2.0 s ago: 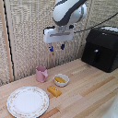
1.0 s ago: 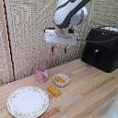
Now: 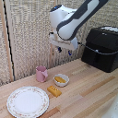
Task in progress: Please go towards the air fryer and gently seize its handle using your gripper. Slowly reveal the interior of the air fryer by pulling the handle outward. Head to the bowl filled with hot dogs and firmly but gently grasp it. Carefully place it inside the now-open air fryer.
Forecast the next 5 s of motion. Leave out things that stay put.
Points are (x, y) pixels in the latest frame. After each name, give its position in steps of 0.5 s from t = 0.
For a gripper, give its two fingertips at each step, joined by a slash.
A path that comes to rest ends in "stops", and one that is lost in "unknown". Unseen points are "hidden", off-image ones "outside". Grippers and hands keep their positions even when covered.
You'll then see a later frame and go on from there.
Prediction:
robot gripper: (60, 52)/(70, 55) (64, 51)/(73, 55) (71, 49)/(80, 53) (77, 48)/(86, 52) (84, 48)/(93, 52) (87, 52)/(96, 55) (89, 54)/(98, 57) (90, 54)/(99, 58) (90, 55)/(98, 58) (90, 56)/(96, 59) (89, 57)/(95, 59)

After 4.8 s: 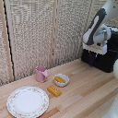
black air fryer basket: (101, 56) (100, 57) (99, 57) (97, 59) (92, 61) (89, 63) stops
robot gripper: (90, 57)/(96, 59) (88, 57)/(94, 60) (86, 59)/(92, 61) (84, 61)/(89, 63) (78, 63)/(83, 65) (73, 66)/(81, 69) (72, 66)/(82, 69) (69, 66)/(81, 68) (67, 66)/(79, 67) (64, 66)/(78, 66) (64, 77)/(77, 76)

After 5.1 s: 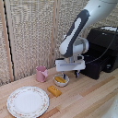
white bowl with hot dog: (61, 80) (61, 81) (62, 80) (63, 80) (63, 78) (63, 71) (61, 61) (63, 53) (70, 48) (77, 43) (85, 43)
robot gripper: (64, 79)/(77, 78) (65, 82)/(76, 81) (67, 82)/(74, 81) (68, 82)/(72, 81) (69, 78)/(71, 78) (69, 71)/(71, 71) (68, 62)/(70, 62) (70, 55)/(72, 55) (77, 50)/(78, 51) (83, 45)/(85, 46) (91, 46)/(92, 47)

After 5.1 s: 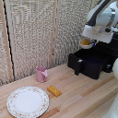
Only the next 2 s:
white bowl with hot dog: (86, 43) (87, 51) (85, 59) (85, 59) (86, 60)
robot gripper: (92, 46)/(94, 47) (92, 54)/(94, 55) (90, 61)/(92, 62) (89, 60)/(94, 62) (87, 59)/(96, 62)

